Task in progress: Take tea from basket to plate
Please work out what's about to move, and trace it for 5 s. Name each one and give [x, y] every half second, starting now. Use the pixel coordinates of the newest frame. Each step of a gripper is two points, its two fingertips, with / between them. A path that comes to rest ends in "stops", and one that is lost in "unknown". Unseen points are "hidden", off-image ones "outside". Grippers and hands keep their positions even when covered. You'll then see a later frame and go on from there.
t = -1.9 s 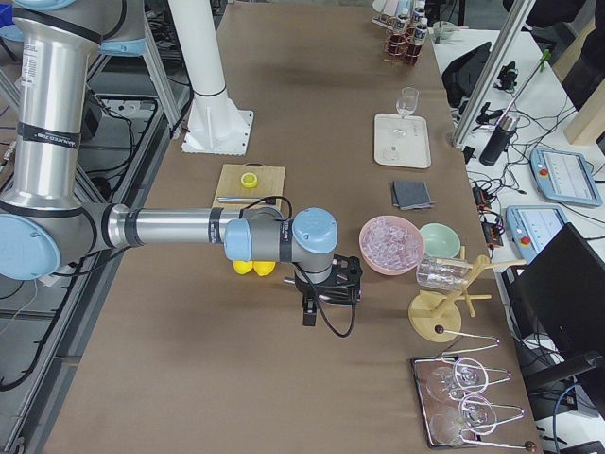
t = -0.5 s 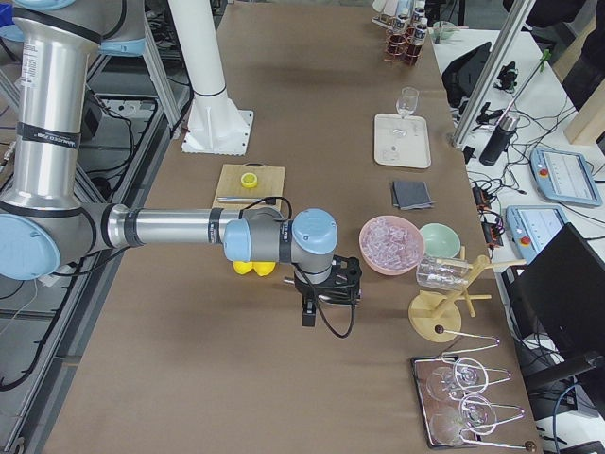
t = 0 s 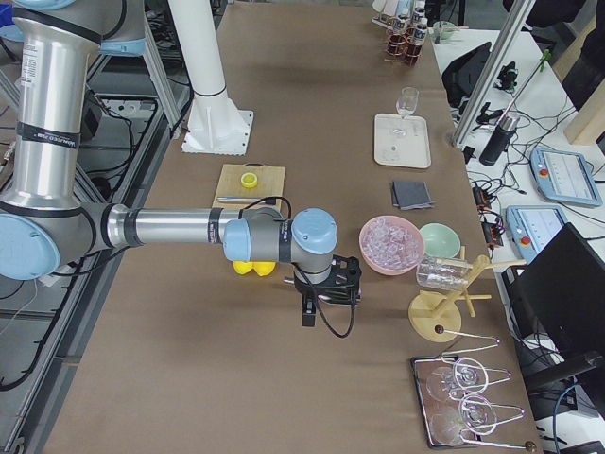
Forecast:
robot's left gripper: outside/[333, 2] outside/[332, 2] outside/[332, 2] outside/[332, 2] outside outside outside outside outside outside [406, 1]/outside
robot's right gripper: [312, 288]/[310, 320] [312, 286]/[310, 319] [322, 267]/[323, 299] [341, 215]/[350, 243] [342, 160]/[361, 180] [329, 134]/[353, 146] [335, 129]/[360, 136] [332, 133]/[357, 139] [331, 123]/[356, 128] [333, 103]/[357, 108] [329, 103]/[353, 108]

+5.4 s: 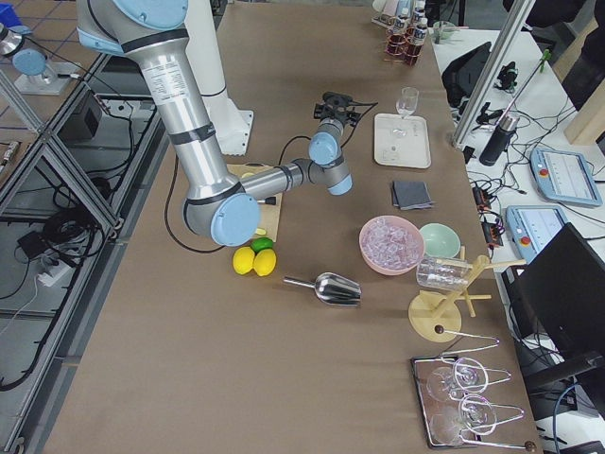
copper wire basket: [405, 38] [383, 42] [362, 45] [342, 56] [324, 81] [314, 99] [316, 104] [316, 108] [316, 112] stops
tea bottle with white cap: [416, 43] [395, 48] [373, 53] [353, 64] [334, 90] [322, 108] [322, 114] [322, 117] [321, 121] stops
tea bottle with white cap: [398, 34] [376, 37] [355, 40] [334, 50] [316, 76] [305, 95] [308, 101] [308, 105] [307, 109] stops
tea bottle with white cap: [414, 27] [395, 32] [375, 37] [356, 47] [338, 71] [328, 88] [331, 93] [329, 96] [327, 99] stops
robot's left gripper: outside outside outside [357, 10]/[362, 8] [330, 43]/[336, 41] [323, 62]/[329, 60] [321, 69]/[327, 68] [320, 78]/[326, 77] stops
robot's right gripper: [328, 101]/[352, 106] [327, 96]/[351, 100] [326, 95]/[350, 100] [326, 96]/[350, 100] [325, 96]/[349, 101] [325, 95]/[349, 100] [325, 96]/[349, 100] [316, 95]/[340, 99] [315, 97]/[339, 101] [316, 106]/[339, 108] [317, 106]/[340, 108]

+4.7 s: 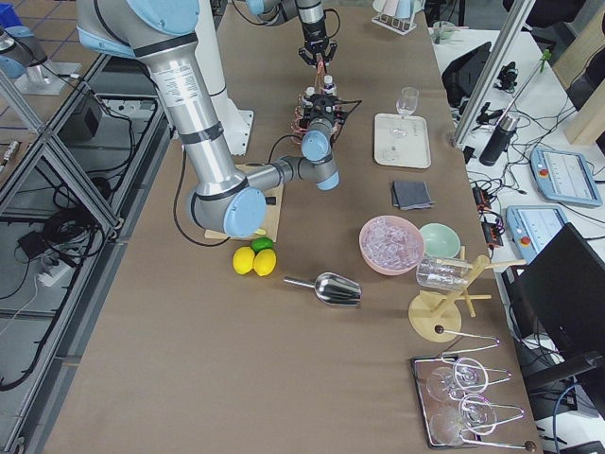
copper wire basket: [316, 115] [316, 115] [317, 115] [317, 115] [317, 114] [318, 113] [319, 112] [320, 110] [330, 99] [342, 87] [371, 63]
tea bottle with white cap: [320, 124] [320, 124] [320, 124] [321, 123] [330, 114] [338, 105] [348, 96] [375, 84] [399, 101] [420, 120] [411, 127]
tea bottle with white cap: [307, 112] [308, 112] [308, 112] [308, 112] [308, 112] [309, 112] [309, 112] [310, 110] [321, 95] [333, 79] [363, 57]
tea bottle with white cap: [326, 100] [326, 100] [326, 100] [326, 100] [326, 100] [327, 100] [327, 99] [328, 98] [338, 85] [349, 70] [378, 50]
robot's left gripper: [319, 77]/[325, 76] [320, 76]/[325, 75] [320, 77]/[326, 75] [320, 77]/[326, 76] [320, 77]/[326, 76] [320, 76]/[326, 75] [321, 75]/[326, 73] [322, 72]/[328, 71] [331, 60]/[336, 59] [355, 25]/[360, 24] [385, 7]/[390, 5]
robot's right gripper: [317, 107]/[340, 109] [317, 105]/[340, 108] [317, 104]/[337, 106] [323, 103]/[331, 104] [328, 100]/[336, 101] [335, 86]/[344, 88] [352, 68]/[361, 71] [386, 59]/[396, 62] [425, 75]/[434, 79] [428, 95]/[435, 99] [418, 105]/[425, 109]

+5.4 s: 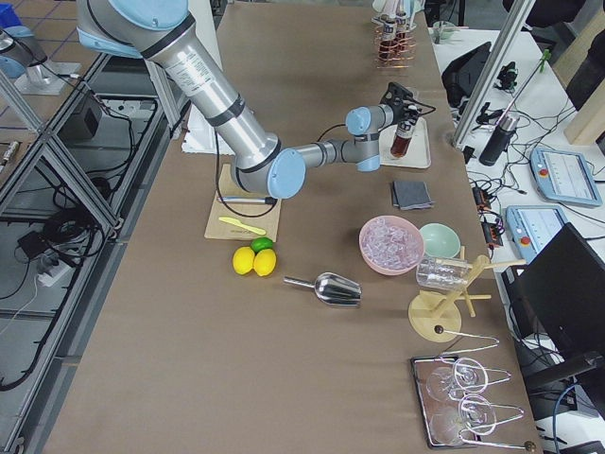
robot's left gripper: outside outside outside outside outside outside outside/[336, 2] stops
robot's right gripper: [412, 107]/[419, 111] [408, 107]/[414, 112] [407, 108]/[413, 112] [400, 104]/[416, 114] [413, 95]/[433, 106] [418, 102]/[439, 113] [409, 131]/[428, 147] [391, 151]/[401, 175] [360, 169]/[353, 194] [325, 213]/[310, 236] [303, 271]/[290, 298]

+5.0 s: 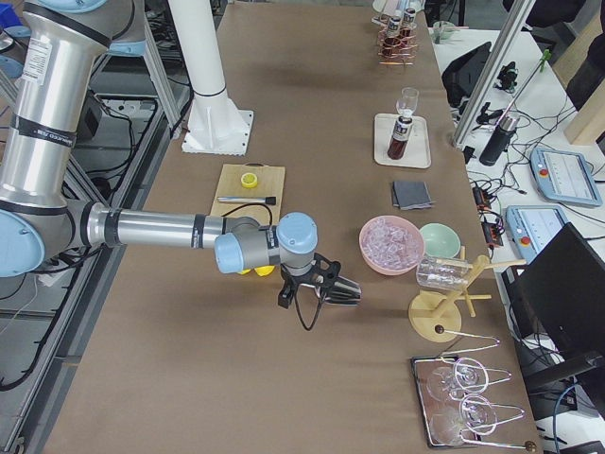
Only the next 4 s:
robot's right gripper: [303, 272]/[290, 299] [293, 296]/[279, 325] [296, 297]/[285, 329] [297, 296]/[293, 329] stops

